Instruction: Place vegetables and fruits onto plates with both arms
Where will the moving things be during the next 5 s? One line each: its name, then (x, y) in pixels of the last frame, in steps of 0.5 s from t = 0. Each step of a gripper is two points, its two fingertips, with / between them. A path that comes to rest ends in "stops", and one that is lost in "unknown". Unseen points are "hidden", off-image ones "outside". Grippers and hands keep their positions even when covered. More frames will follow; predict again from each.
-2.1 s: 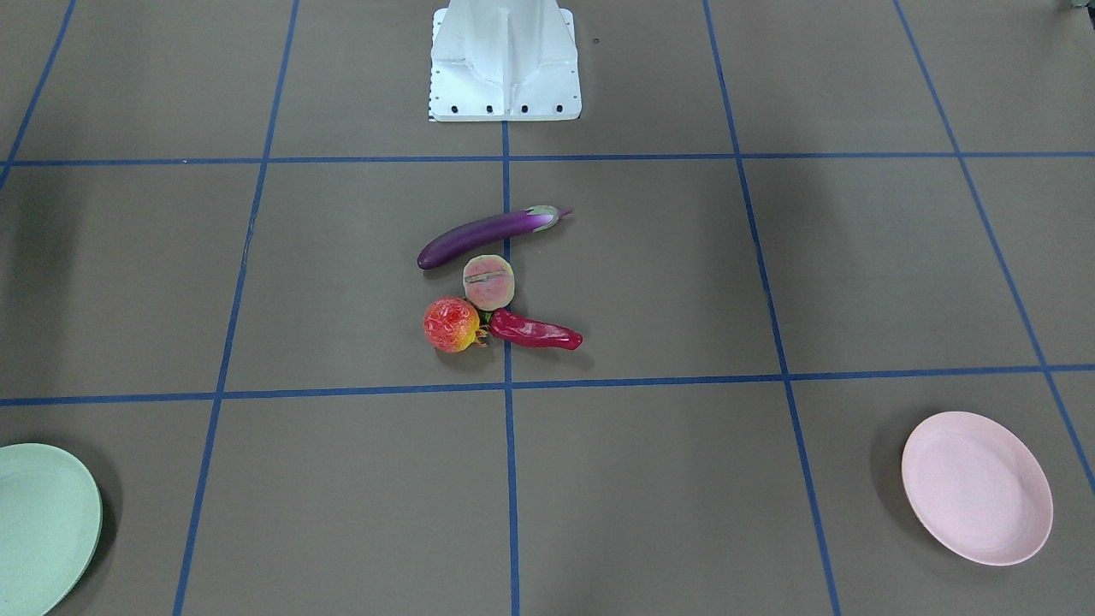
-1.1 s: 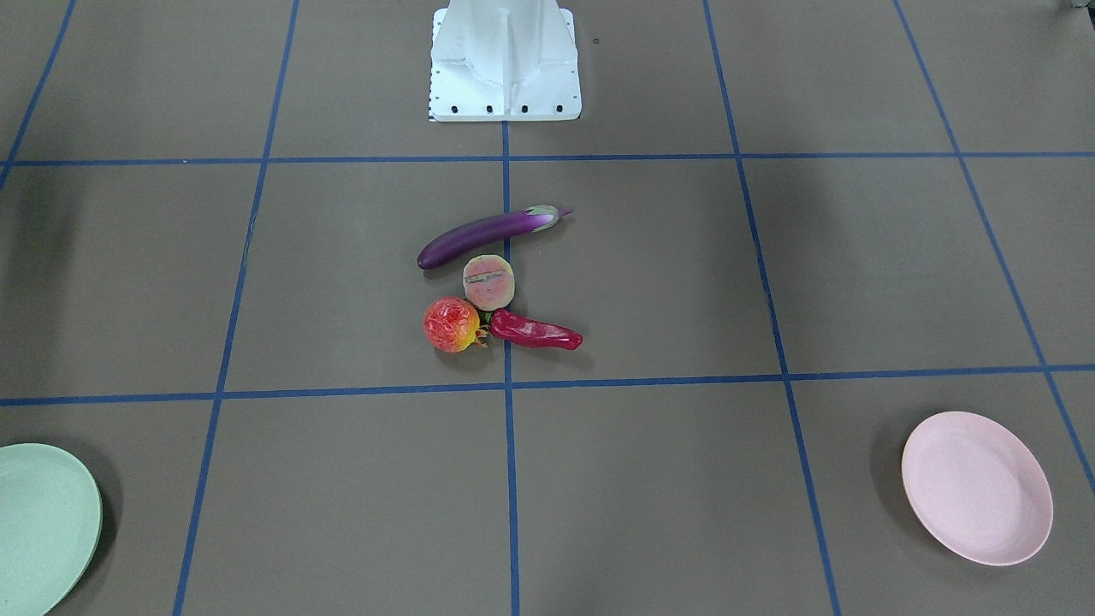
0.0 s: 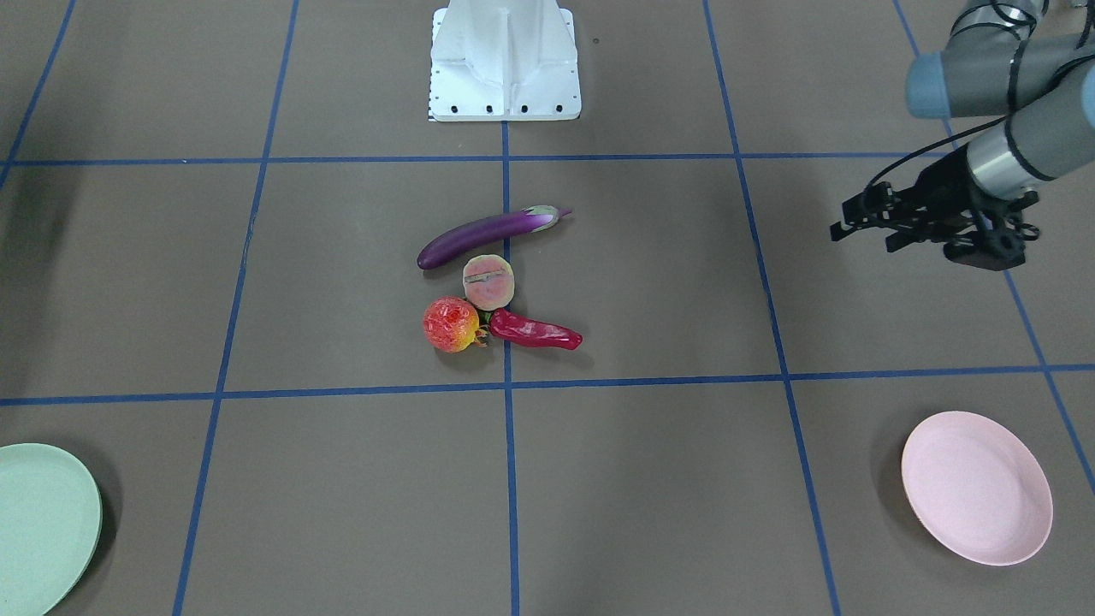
purple eggplant: (489, 233) (489, 233) (489, 233) (489, 233) (489, 233) (489, 233) (489, 233) (489, 233) (489, 231) (505, 241) (559, 274)
robot's left gripper: (888, 249)/(836, 237) (750, 245)/(697, 232) (650, 247)/(597, 219) (583, 256)/(537, 218) (563, 259)/(524, 219) (537, 248)/(499, 208) (520, 248)/(484, 208) (513, 246)/(478, 207) (513, 244)/(479, 206) (499, 233)/(480, 213) (492, 227)/(475, 212)

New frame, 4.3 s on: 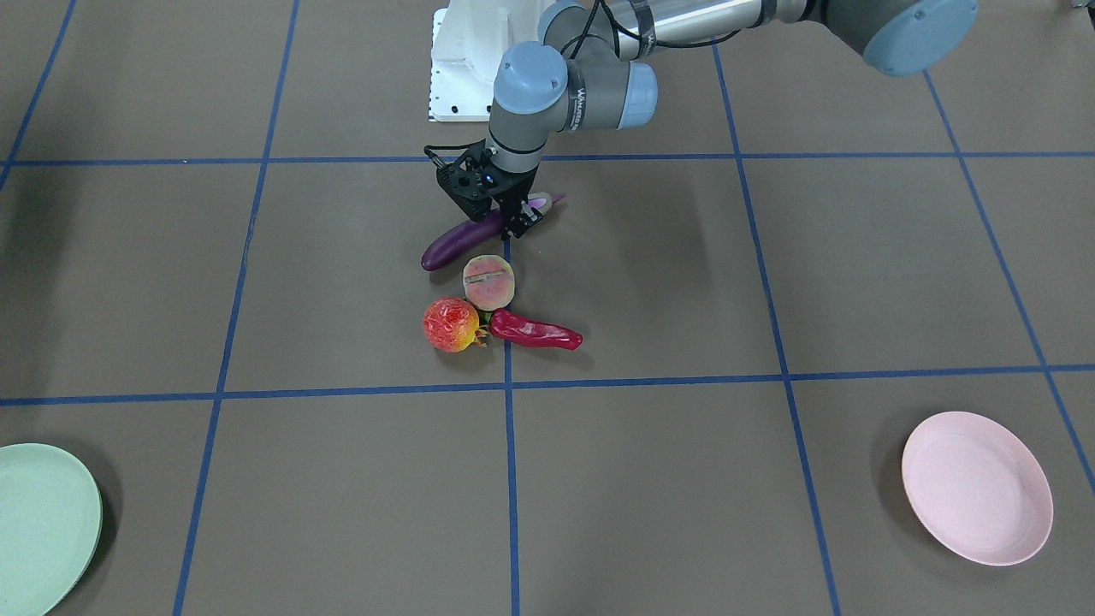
purple eggplant: (488, 229) (541, 263) (594, 297) (709, 347) (893, 418) (950, 458) (982, 483) (971, 481) stops
robot's left gripper: (505, 238)/(481, 213) (487, 222)/(471, 207) (544, 260)/(523, 247) (710, 329)/(685, 325) (902, 409)/(878, 416) (969, 461)/(947, 471) (988, 458)/(947, 478) (1001, 453)/(946, 480) (999, 450)/(945, 477) stops
robot's right gripper: outside outside outside outside (52, 280)/outside (230, 283)/(171, 289) (401, 281)/(343, 281) (460, 290)/(403, 284) (469, 318)/(417, 302) (476, 332)/(425, 313) (476, 337)/(430, 318)

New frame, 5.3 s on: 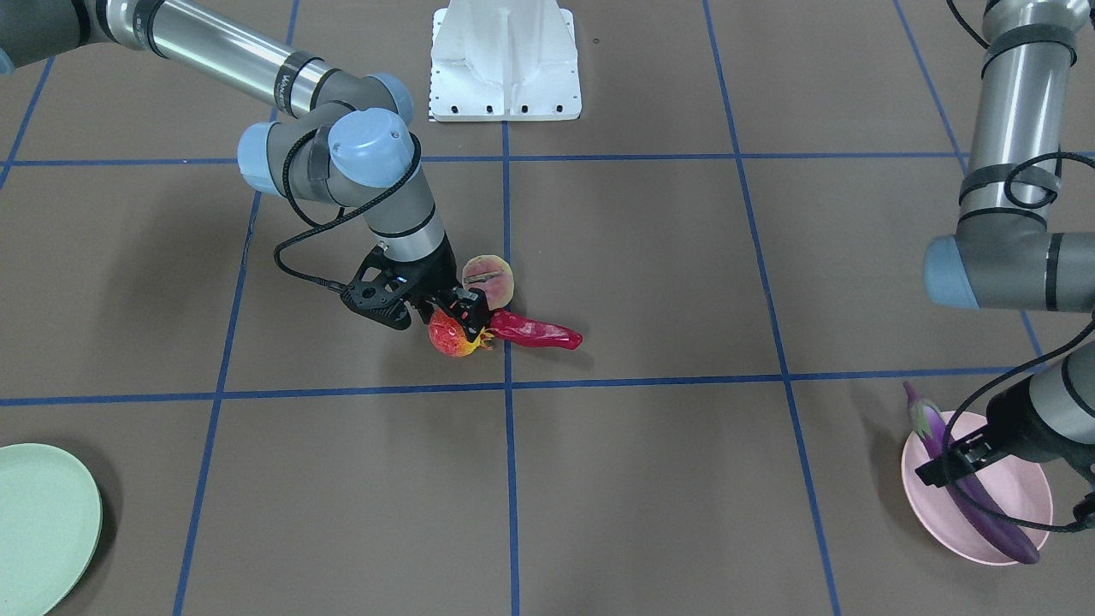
red-yellow pomegranate: (457, 330) (314, 407) (171, 484) (28, 560) (10, 553) (2, 548) stops
red chili pepper: (532, 332) (532, 332) (532, 332) (532, 332) (532, 332) (532, 336) (532, 344) (670, 390) (811, 438) (952, 486) (958, 511)
robot's left gripper: (973, 447)/(921, 476) (844, 409)/(799, 445) (688, 363)/(652, 408) (579, 328)/(547, 376) (557, 322)/(528, 369) (548, 313)/(522, 356) (551, 343)/(541, 360) (637, 399)/(628, 414) (839, 464)/(828, 479) (976, 497)/(964, 511) (1021, 498)/(987, 531)
robot's right gripper: (473, 337)/(433, 321) (437, 372)/(397, 354) (262, 481)/(216, 459) (41, 572)/outside outside outside (41, 523)/outside (255, 421)/(202, 399) (402, 329)/(354, 312) (442, 295)/(396, 281) (444, 293)/(398, 278)

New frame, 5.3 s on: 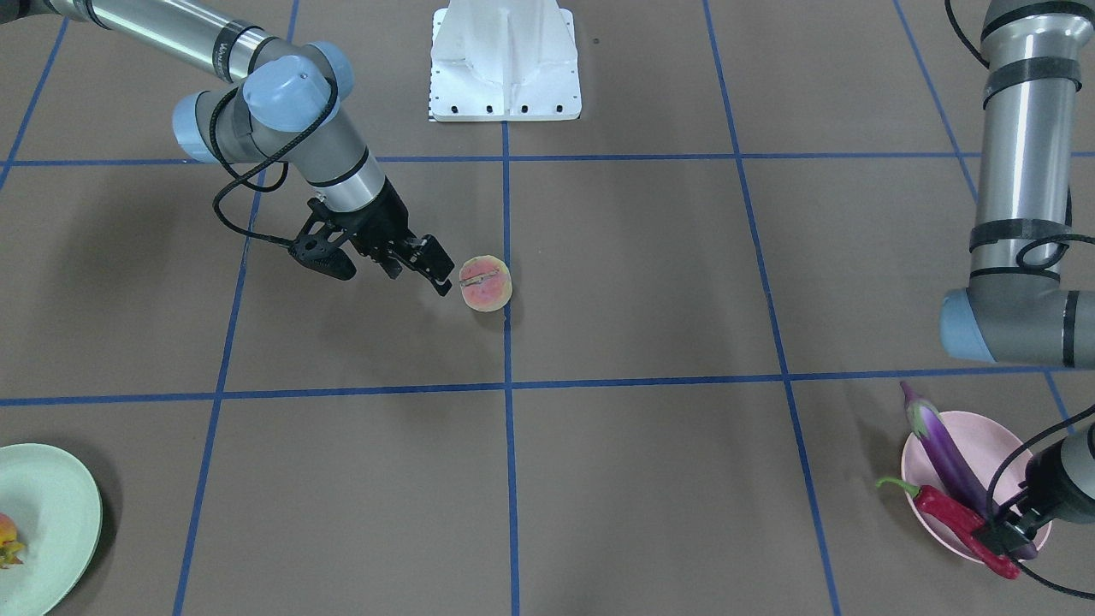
pink peach: (484, 284) (484, 284) (484, 284) (486, 286) (487, 287) (488, 289) (443, 307) (381, 331) (313, 358) (181, 418) (48, 478)
robot's left gripper: (1026, 494)/(981, 538) (1010, 492)/(964, 536) (1002, 482)/(958, 526) (998, 478)/(956, 522) (993, 460)/(951, 502) (969, 373)/(928, 404) (965, 313)/(922, 340) (970, 303)/(926, 328) (994, 272)/(939, 282) (1009, 252)/(947, 250) (1009, 233)/(945, 230)
robot's right gripper: (446, 291)/(400, 276) (460, 274)/(417, 254) (483, 278)/(456, 244) (496, 283)/(474, 248) (499, 299)/(479, 264) (500, 303)/(480, 269) (505, 301)/(485, 272) (486, 306)/(461, 277) (325, 375)/(284, 347) (100, 464)/(33, 449) (60, 488)/outside

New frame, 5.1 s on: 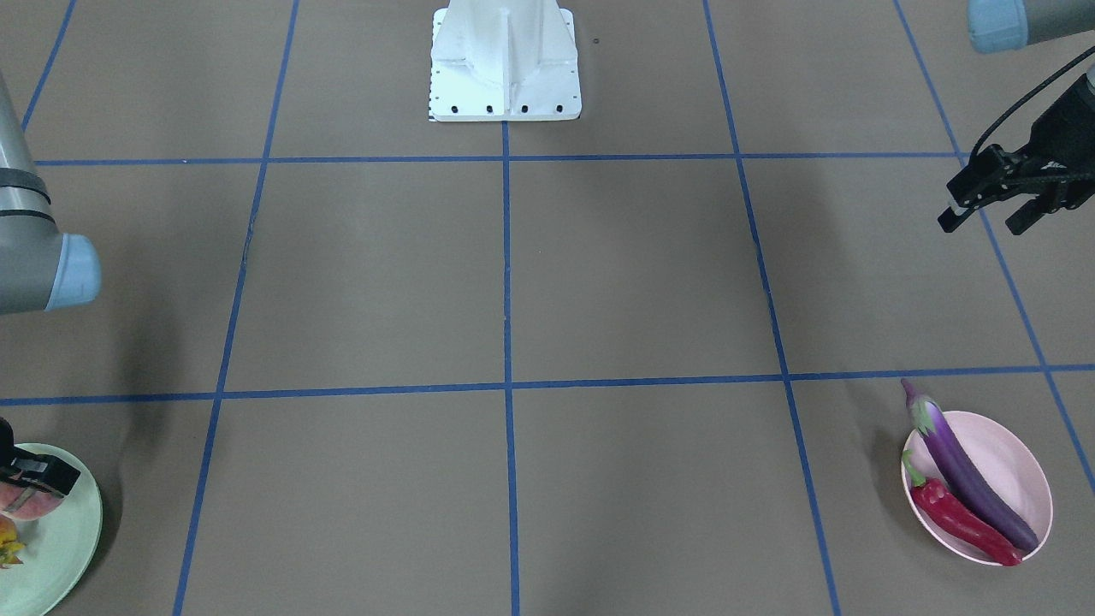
robot's left gripper: (1009, 232)/(945, 228) (1012, 225)/(947, 219) (1044, 217)/(976, 206) (1076, 220)/(1006, 208) outside/(1033, 211) outside/(1039, 200) outside/(1046, 193) stops
robot's right gripper: (62, 488)/outside (35, 482)/outside outside outside outside outside outside outside stops

